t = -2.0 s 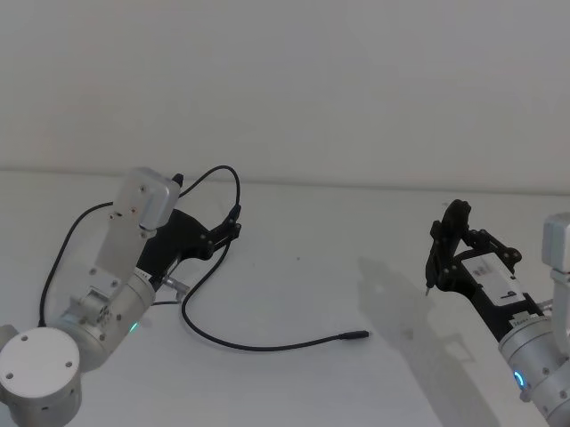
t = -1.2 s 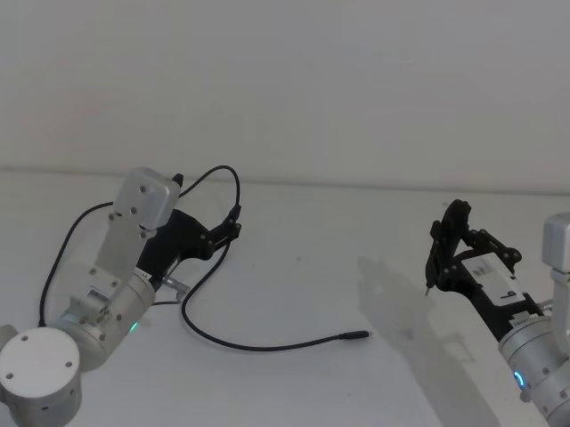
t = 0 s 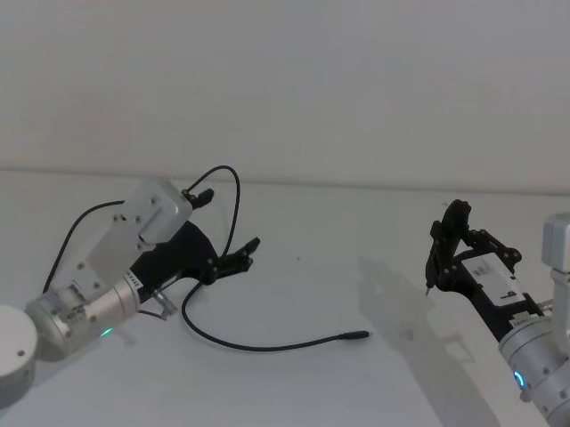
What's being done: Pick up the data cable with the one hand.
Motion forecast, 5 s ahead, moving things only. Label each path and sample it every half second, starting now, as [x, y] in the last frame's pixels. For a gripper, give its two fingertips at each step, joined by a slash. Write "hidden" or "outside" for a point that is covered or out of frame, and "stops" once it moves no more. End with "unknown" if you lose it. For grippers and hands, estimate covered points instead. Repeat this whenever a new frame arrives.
robot's left gripper: [212, 195]/[255, 244] [229, 229]/[256, 289] [238, 263]/[257, 325] [251, 283]/[271, 342] [265, 295]/[284, 352] [273, 301]/[293, 357] [278, 306]/[299, 360] [283, 314]/[299, 354] [288, 326]/[294, 342] [288, 332]/[289, 336] [289, 327]/[291, 331]

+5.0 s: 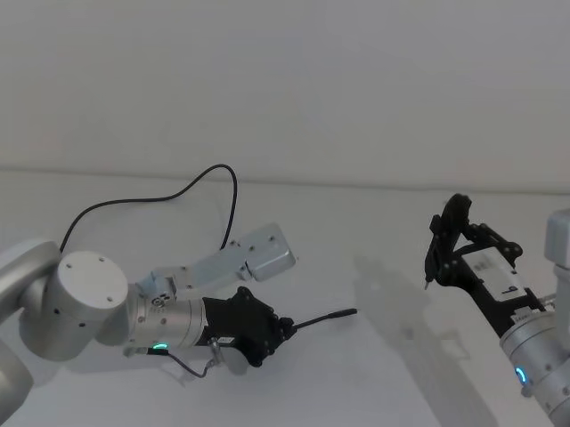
black data cable: [192, 255] [197, 245] [204, 233] [207, 226] stops
black voltage tester pen: [446, 237] [444, 215] [438, 204] [446, 183] [462, 161] [463, 145] [467, 120] [463, 111] [455, 111] [452, 114] [452, 116]
robot's left gripper: [289, 327]/[291, 331] [297, 297]/[298, 301] [310, 252]/[312, 256] [317, 230]/[318, 235] [318, 224]/[320, 228] stops
robot's right gripper: [437, 216]/[454, 212] [439, 188]/[456, 183] [431, 181]/[448, 178] [435, 160]/[452, 157] [458, 135]/[477, 131] [455, 119]/[473, 114] [459, 93]/[478, 88] [455, 83]/[474, 78] [446, 84]/[465, 79] [443, 87]/[462, 82] [444, 88]/[463, 83]

